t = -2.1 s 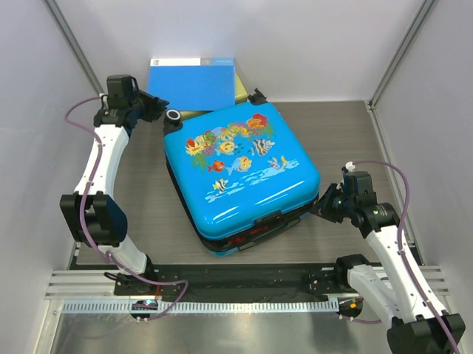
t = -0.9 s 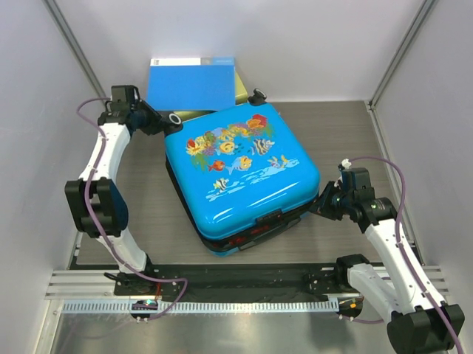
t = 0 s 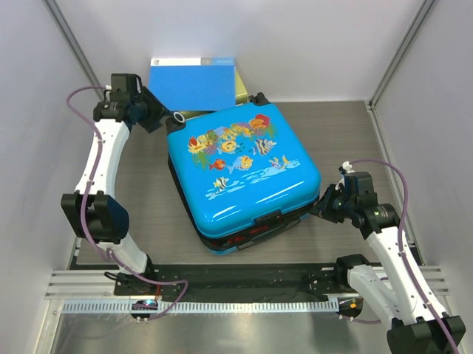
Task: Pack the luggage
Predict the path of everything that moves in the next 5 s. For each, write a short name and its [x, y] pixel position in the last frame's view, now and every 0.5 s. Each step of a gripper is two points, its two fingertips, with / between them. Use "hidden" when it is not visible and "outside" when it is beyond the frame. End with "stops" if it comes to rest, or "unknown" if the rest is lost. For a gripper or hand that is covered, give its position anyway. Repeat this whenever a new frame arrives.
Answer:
robot's left gripper: [163, 124]/[171, 114] [157, 164]/[174, 152] [160, 200]/[174, 188] [165, 203]/[177, 190] [167, 200]/[178, 186] [174, 196]/[178, 190] [178, 190]/[178, 190] [179, 185]/[179, 185] [178, 178]/[178, 178] stops
robot's right gripper: [311, 212]/[311, 212] [311, 213]/[312, 213] [312, 212]/[313, 213] [312, 212]/[313, 212] [310, 215]/[310, 215] [311, 216]/[311, 216] [314, 210]/[327, 215] [311, 203]/[324, 207] [306, 200]/[318, 203] stops

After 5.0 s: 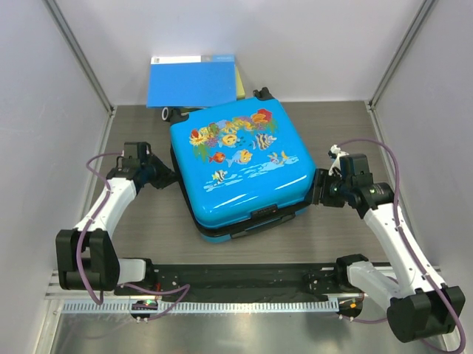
robot's right gripper: [305, 199]/[319, 201] [304, 204]/[316, 205] [305, 203]/[318, 204] [302, 201]/[315, 200] [300, 200]/[312, 198] [301, 201]/[310, 201] [302, 202]/[308, 203] [303, 204]/[307, 205] [305, 209]/[305, 209] [301, 213]/[301, 213] [299, 216]/[299, 216]

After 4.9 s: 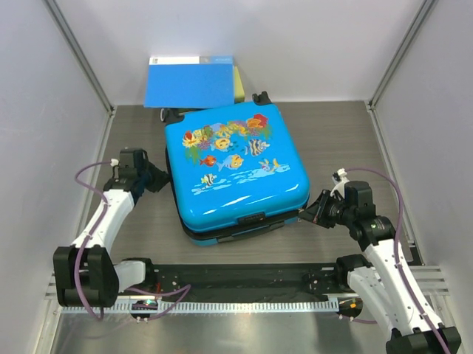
blue fish-print suitcase: [235, 171] [235, 171] [235, 171] [235, 171] [235, 171] [235, 171] [235, 171] [235, 171] [236, 171] [240, 170] [246, 168]
blue folder with white label: [190, 82] [190, 82] [190, 82] [190, 82] [190, 82] [190, 82] [191, 81] [191, 81] [193, 80] [199, 82] [216, 84]
robot's left gripper: [171, 177]/[171, 177] [172, 177]/[172, 177] [172, 177]/[172, 177] [171, 177]/[172, 177] [171, 176]/[171, 176] [170, 175]/[170, 175] [170, 175]/[170, 175] [170, 175]/[170, 175] [169, 174]/[169, 174] [170, 169]/[171, 169] [176, 159]/[176, 159]
robot's right gripper: [299, 215]/[300, 216] [297, 215]/[297, 215] [293, 215]/[293, 215] [292, 215]/[292, 215] [292, 215]/[292, 215] [291, 215]/[292, 215] [291, 216]/[291, 216] [290, 217]/[291, 216] [290, 217]/[291, 217] [289, 221]/[290, 221] [288, 226]/[289, 226]

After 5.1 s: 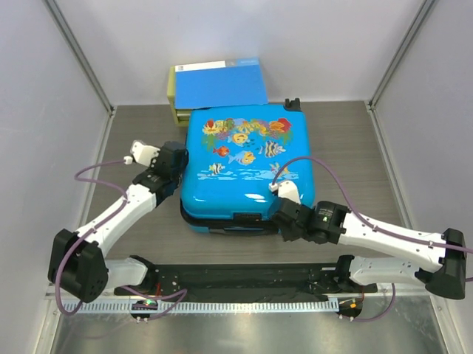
blue fish-print suitcase: [248, 167] [271, 169] [271, 169] [271, 169] [268, 169] [253, 176] [243, 185] [235, 194] [243, 190] [250, 184] [261, 195]
robot's left gripper: [181, 157]/[181, 156] [201, 185]/[202, 184] [188, 185]/[197, 174] [177, 175]/[187, 163] [189, 183]/[199, 173] [184, 181]/[194, 171] [169, 185]/[179, 175] [169, 181]/[181, 174] [186, 160]/[198, 154] [197, 146]/[211, 141] [205, 165]/[222, 161]
robot's right gripper: [280, 231]/[287, 228] [249, 213]/[260, 207] [277, 138]/[302, 142] [339, 123]/[359, 138] [328, 149]/[344, 162] [310, 173]/[325, 182] [292, 199]/[309, 203] [290, 213]/[306, 217] [288, 237]/[304, 243] [291, 239]/[309, 245] [284, 172]/[304, 173]

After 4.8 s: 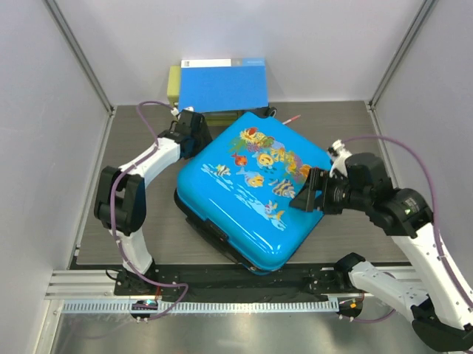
blue fish-print suitcase: [254, 191] [269, 201] [276, 205] [276, 205] [276, 205] [276, 205] [277, 206] [278, 206] [277, 197] [279, 188] [275, 187]
robot's left gripper: [198, 154]/[214, 149] [204, 164]/[221, 159] [189, 171]/[208, 165] [158, 203]/[178, 191] [152, 244]/[171, 230] [162, 249]/[181, 236] [169, 253]/[188, 238] [179, 255]/[198, 241] [177, 239]/[197, 225] [180, 212]/[199, 198] [175, 204]/[193, 195]
robot's right gripper: [289, 203]/[308, 205] [279, 157]/[301, 159] [331, 145]/[354, 158] [356, 145]/[375, 162] [349, 152]/[367, 167] [342, 159]/[353, 167] [349, 164]/[360, 173] [356, 172]/[366, 182] [356, 177]/[365, 188] [359, 180]/[367, 193] [356, 182]/[364, 195]

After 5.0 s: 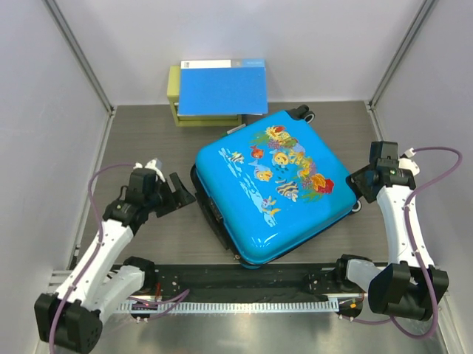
robot's left gripper: [177, 206]/[194, 198] [220, 235]/[231, 242] [232, 248]/[244, 257] [230, 247]/[241, 255] [232, 252]/[242, 261] [233, 252]/[242, 259] [239, 256]/[241, 258] [233, 245]/[234, 245] [231, 251]/[240, 257] [232, 251]/[244, 260] [233, 250]/[245, 261]

